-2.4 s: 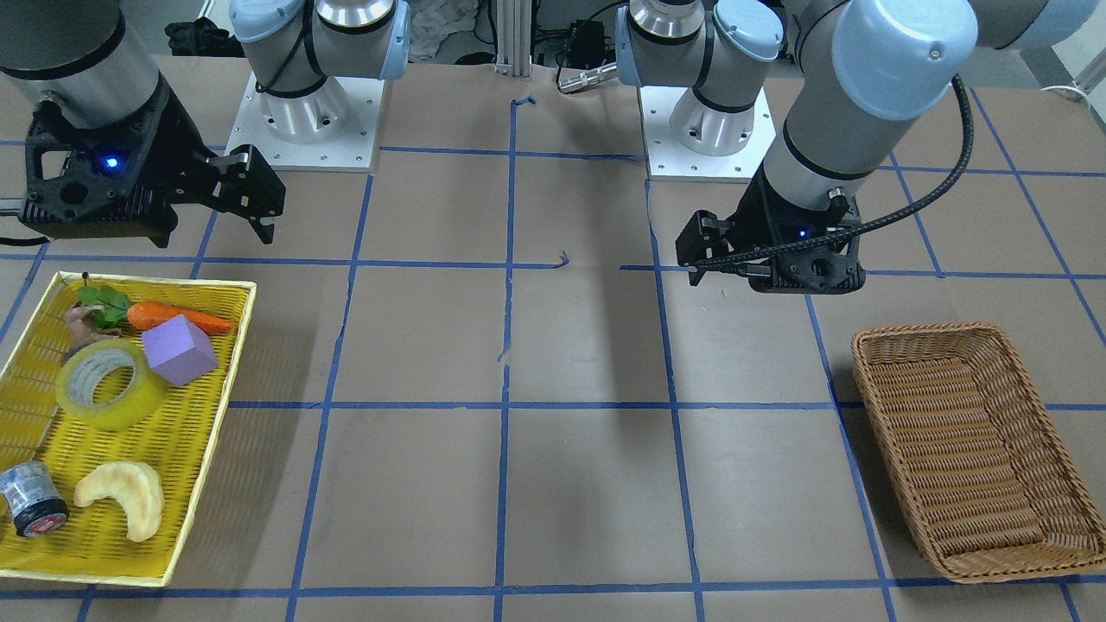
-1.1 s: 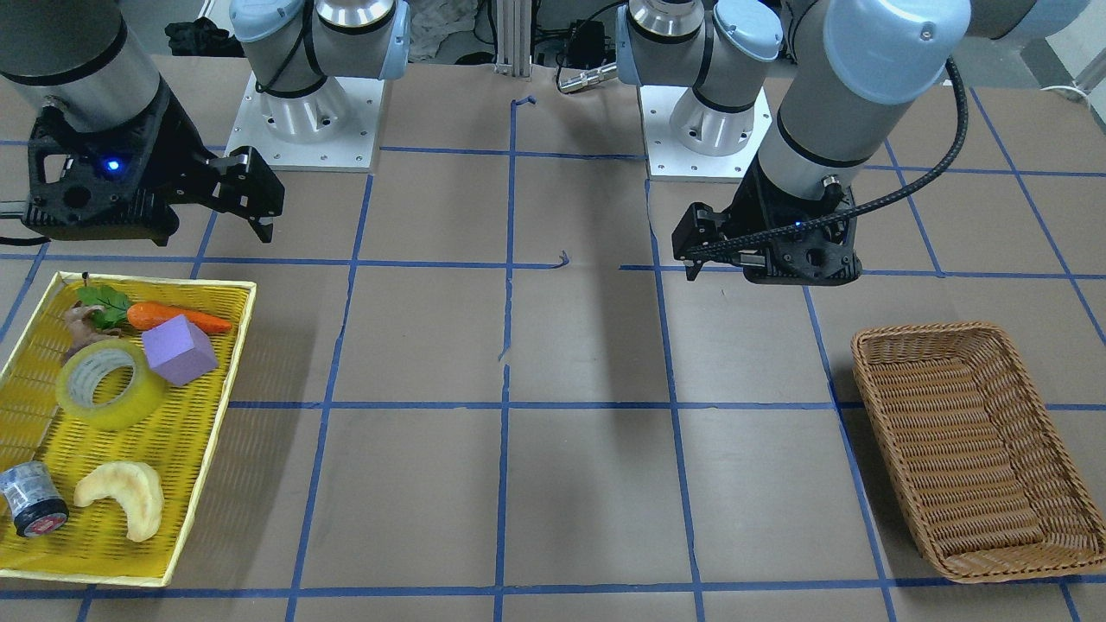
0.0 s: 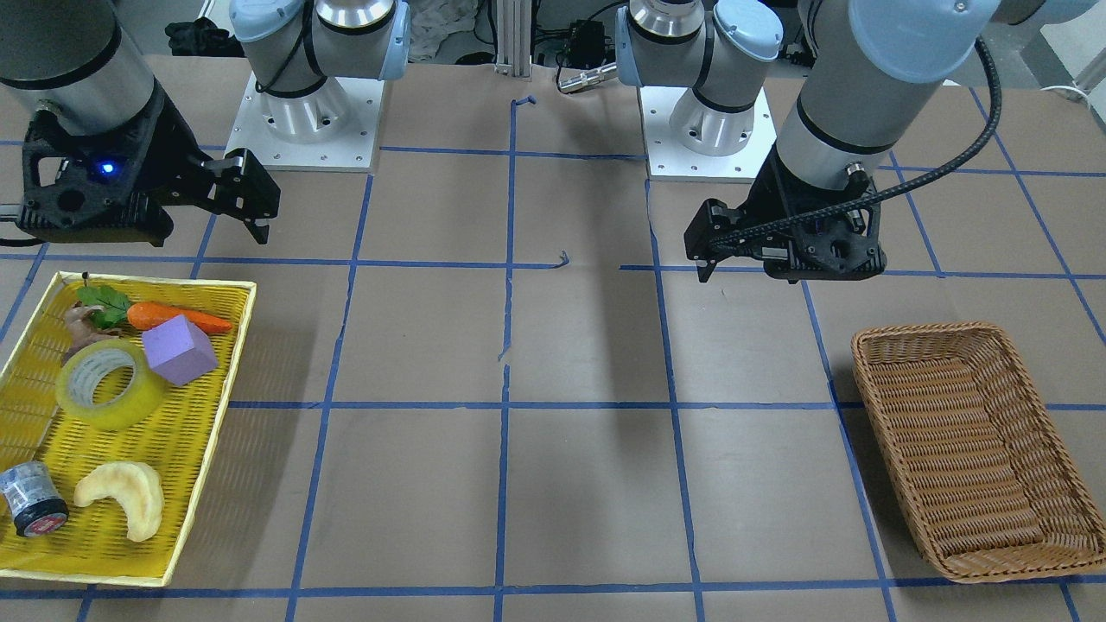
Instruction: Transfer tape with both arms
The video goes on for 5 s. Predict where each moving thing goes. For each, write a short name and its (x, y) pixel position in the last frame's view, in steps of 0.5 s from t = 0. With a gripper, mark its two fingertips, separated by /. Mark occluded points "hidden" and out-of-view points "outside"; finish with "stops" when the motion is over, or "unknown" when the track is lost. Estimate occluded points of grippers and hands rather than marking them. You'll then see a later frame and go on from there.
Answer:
yellow tape roll: (109, 384) (109, 384) (109, 384) (109, 384) (109, 384) (97, 383) (85, 382) (81, 390) (142, 401) (338, 395) (483, 400)
robot's right gripper: (262, 236)/(167, 238) (203, 248)/(107, 257) (110, 293)/(23, 316) (73, 362)/outside (104, 373)/(37, 408) (104, 384)/(52, 410) (79, 395)/(63, 403) (23, 396)/(4, 405) (102, 429)/(81, 437) (325, 426)/(306, 431) (467, 382)/(452, 385)

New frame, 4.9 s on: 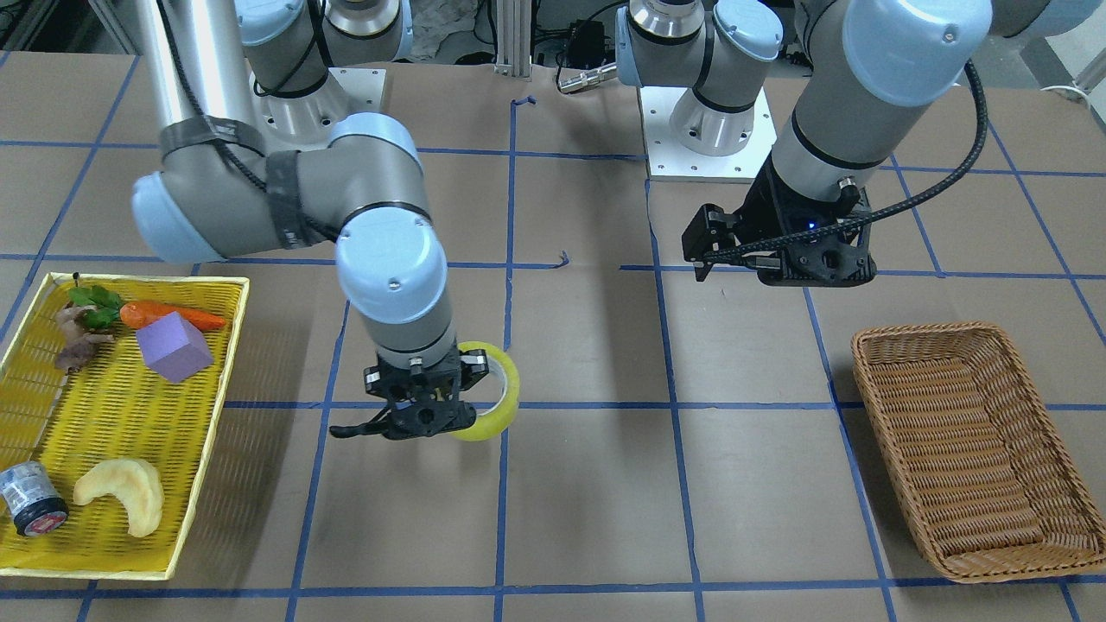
yellow tape roll: (477, 390) (498, 425) (510, 454) (499, 471) (487, 487) stops
robot's left gripper: (780, 277)/(702, 276) (781, 279)/(702, 276) (779, 280)/(701, 277) (779, 281)/(701, 277) (780, 281)/(702, 277) (780, 282)/(701, 278) (773, 287)/(694, 283) (710, 331)/(630, 321) (610, 401)/(534, 387) (573, 475)/(502, 460) (563, 512)/(495, 498)
robot's right gripper: (442, 394)/(426, 397) (482, 401)/(466, 404) (476, 467)/(460, 469) (465, 487)/(449, 489) (487, 487)/(425, 493) (446, 425)/(365, 428) (338, 292)/(251, 292) (324, 239)/(237, 239) (320, 238)/(230, 238) stops

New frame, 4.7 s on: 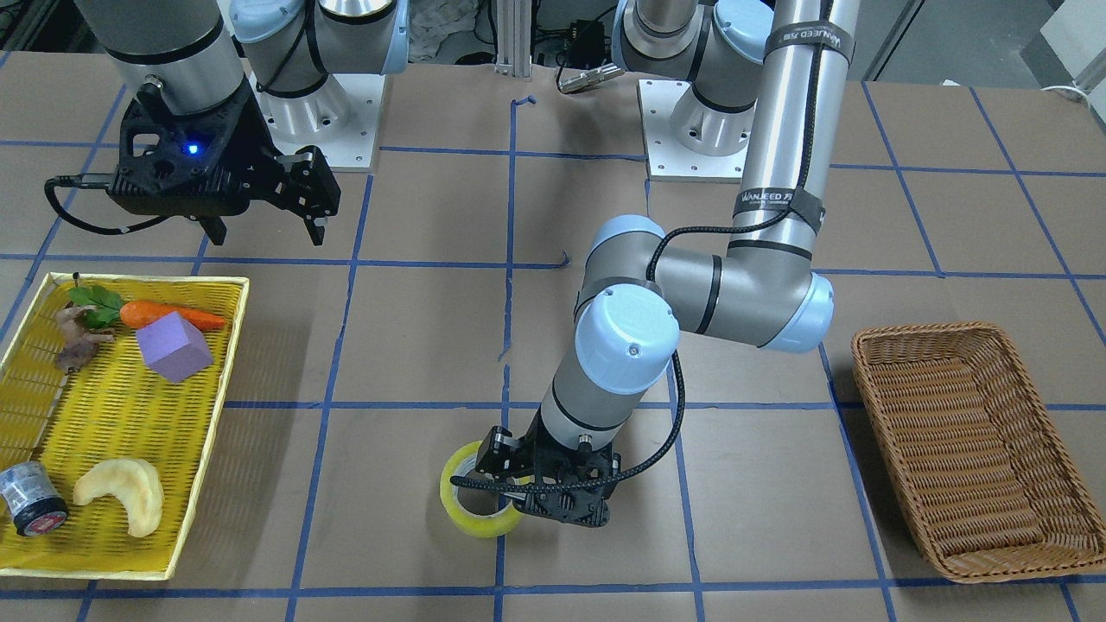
yellow tape roll: (486, 487) (486, 487) (527, 488) (599, 488) (686, 481) (815, 451) (943, 421) (976, 426) stops
robot's left gripper: (567, 500)/(496, 484) (564, 506)/(499, 494) (551, 501)/(513, 494) (569, 497)/(553, 493) (747, 496)/(730, 495) (925, 464)/(907, 463) (1023, 422)/(1007, 420) (1018, 436)/(1000, 435) (1046, 441)/(981, 438) (966, 413)/(896, 412) (826, 330)/(751, 330)

